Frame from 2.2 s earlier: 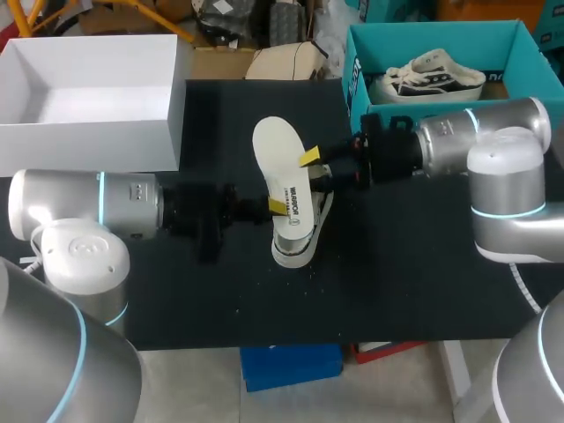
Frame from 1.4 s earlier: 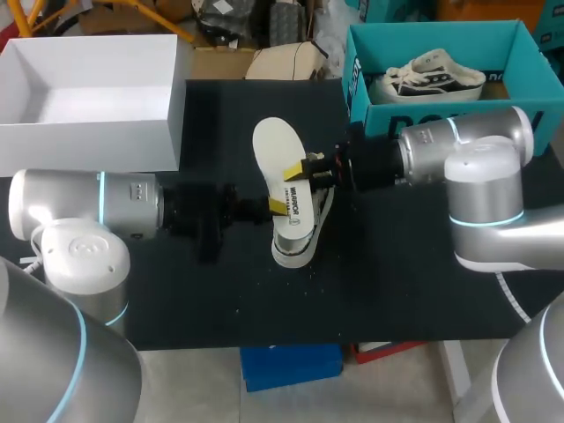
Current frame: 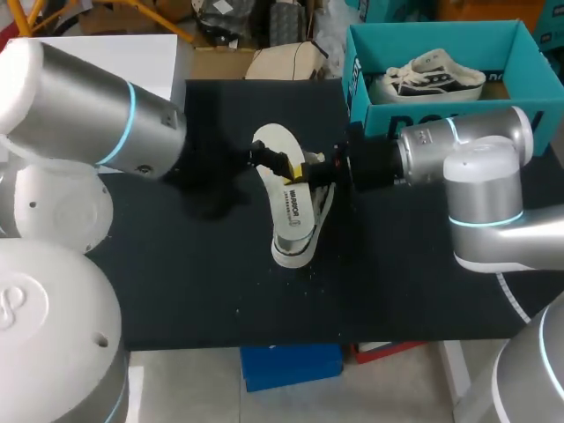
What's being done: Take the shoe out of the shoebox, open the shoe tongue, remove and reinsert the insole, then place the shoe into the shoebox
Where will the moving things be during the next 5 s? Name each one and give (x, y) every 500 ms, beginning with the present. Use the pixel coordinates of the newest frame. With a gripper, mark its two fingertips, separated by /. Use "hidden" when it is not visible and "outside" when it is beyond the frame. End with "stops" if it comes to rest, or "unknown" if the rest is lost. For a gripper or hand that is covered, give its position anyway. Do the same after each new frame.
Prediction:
robot's left gripper: (294, 177)/(254, 198) (300, 177)/(253, 196) (307, 177)/(256, 192) (301, 151)/(251, 163) (295, 122)/(247, 132) (291, 103)/(245, 112) (300, 116)/(253, 124) (311, 147)/(261, 154) (313, 172)/(261, 180) (310, 189)/(261, 196) (292, 192)/(250, 204)

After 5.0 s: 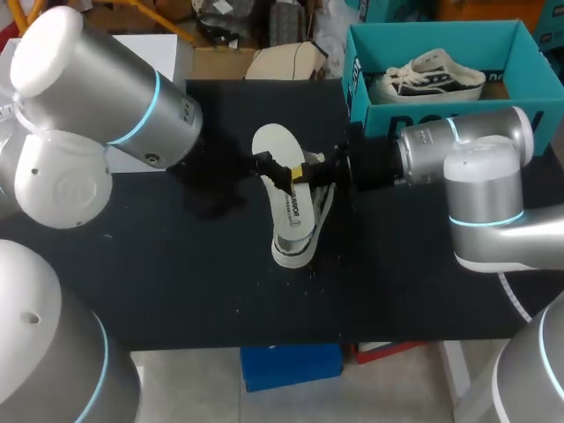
white insole: (285, 180) (285, 180) (285, 180) (285, 180) (285, 180) (285, 180) (285, 180) (285, 180) (285, 182) (282, 204) (266, 250)
robot's left gripper: (292, 192)/(250, 204) (277, 183)/(247, 207) (259, 181)/(243, 212) (244, 177)/(242, 209) (244, 171)/(251, 201) (260, 163)/(265, 192) (276, 168)/(278, 181) (280, 169)/(282, 179) (284, 169)/(285, 171) (282, 192)/(282, 194) (264, 237)/(264, 239)
robot's right gripper: (283, 181)/(283, 183) (283, 181)/(283, 183) (283, 181)/(283, 183) (283, 181)/(283, 183) (283, 181)/(283, 183) (283, 181)/(283, 183) (283, 181)/(283, 183) (283, 181)/(283, 183) (283, 181)/(284, 182) (300, 159)/(309, 179) (333, 168)/(357, 190)

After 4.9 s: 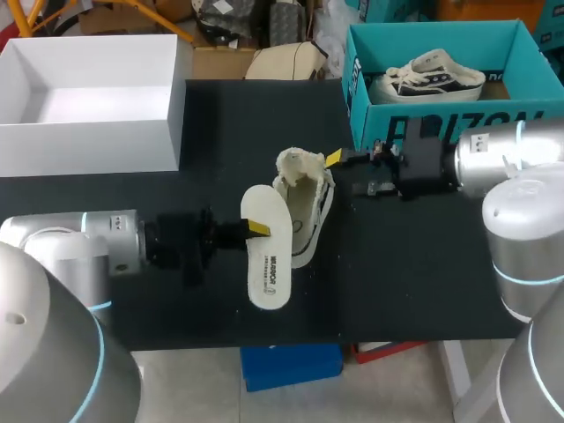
white insole: (268, 246) (257, 266) (251, 277) (251, 281) (254, 284) (258, 288) (261, 292) (260, 278) (259, 279) (261, 262) (265, 248)
robot's left gripper: (269, 232)/(268, 234) (254, 255)/(253, 257) (254, 263)/(253, 265) (254, 267)/(253, 269) (258, 271)/(257, 273) (260, 272)/(260, 274) (265, 281)/(264, 283) (267, 264)/(266, 266) (263, 267)/(262, 269) (263, 247)/(261, 249) (272, 244)/(270, 246)
robot's right gripper: (327, 164)/(348, 188) (348, 177)/(376, 196) (354, 195)/(387, 201) (358, 202)/(393, 204) (376, 218)/(412, 218) (382, 223)/(420, 220) stops

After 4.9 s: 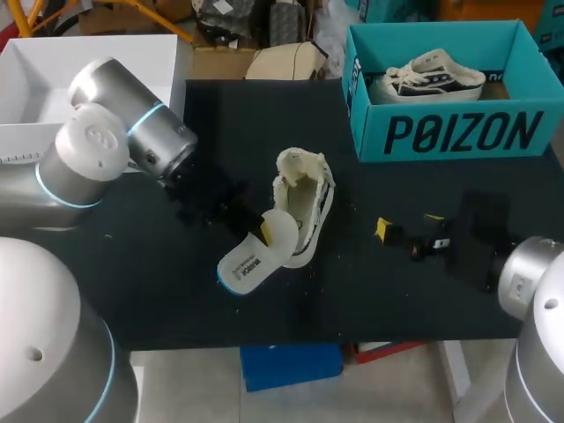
white insole: (264, 249) (272, 241) (281, 232) (288, 225) (286, 227) (286, 226) (290, 221) (295, 215) stops
robot's left gripper: (270, 244)/(268, 245) (281, 236)/(279, 237) (292, 222)/(290, 224) (306, 211)/(291, 221) (299, 218)/(265, 239) (280, 235)/(262, 247) (274, 239)/(272, 241) (285, 230)/(282, 232) (291, 220)/(288, 222) (304, 214)/(291, 224) (293, 214)/(273, 232)

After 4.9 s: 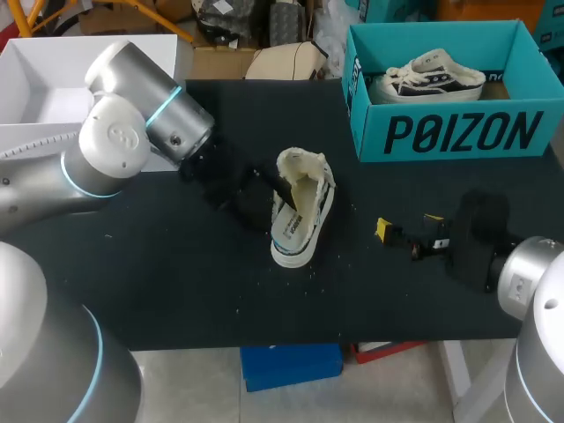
robot's left gripper: (298, 209)/(270, 232) (287, 222)/(275, 232) (289, 222)/(277, 231) (286, 230)/(286, 230) (289, 231)/(286, 232) (292, 215)/(275, 222) (297, 220)/(297, 220) (280, 189)/(280, 189) (265, 159)/(265, 159) (280, 135)/(280, 135) (310, 146)/(310, 146)

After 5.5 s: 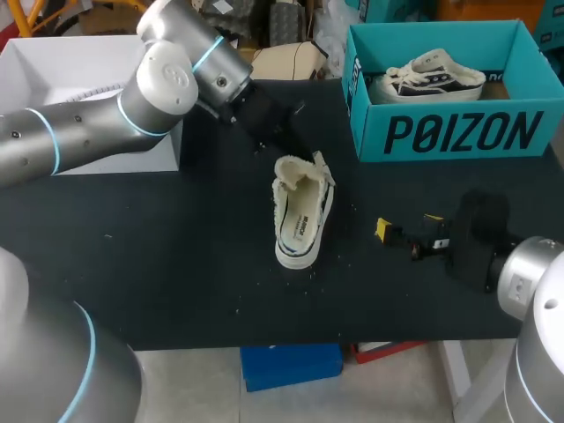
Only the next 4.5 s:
robot's left gripper: (316, 163)/(316, 163) (311, 182)/(311, 182) (317, 193)/(317, 193) (313, 186)/(313, 186) (321, 199)/(321, 199) (316, 186)/(316, 186) (287, 190)/(287, 190) (283, 189)/(283, 189) (283, 190)/(283, 190) (285, 182)/(281, 183)

